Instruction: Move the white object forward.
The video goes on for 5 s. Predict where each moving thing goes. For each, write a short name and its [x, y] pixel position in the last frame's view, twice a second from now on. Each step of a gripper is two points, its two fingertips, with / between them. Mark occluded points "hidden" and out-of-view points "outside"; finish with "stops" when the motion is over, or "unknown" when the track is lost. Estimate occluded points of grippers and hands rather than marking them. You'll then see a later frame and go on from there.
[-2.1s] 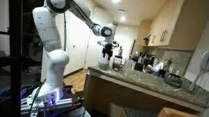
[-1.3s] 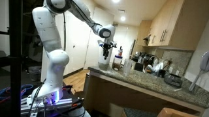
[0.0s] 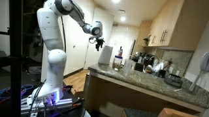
gripper: [99, 51]/[102, 48] [106, 51]/[110, 48] [108, 52]/[112, 49] [111, 56]/[118, 54] [114, 59]/[120, 58] [114, 62]/[120, 61] [114, 65]/[120, 65] [114, 66]/[120, 66] [115, 69]/[121, 69] [116, 70]/[123, 70] [114, 71]/[121, 71]

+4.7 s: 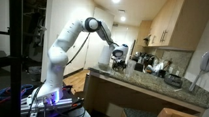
small white object: [116, 69] [116, 69] [116, 69] [117, 69] [117, 69] [113, 69] [109, 69] [105, 68] [103, 68] stops
gripper: [116, 70]/[122, 70] [115, 70]/[121, 71] [115, 70]/[121, 71] [115, 70]/[119, 71] [116, 70]/[119, 70] [110, 69]/[113, 70] [106, 69]/[108, 70] [105, 69]/[107, 70] [103, 69]/[104, 68] stops

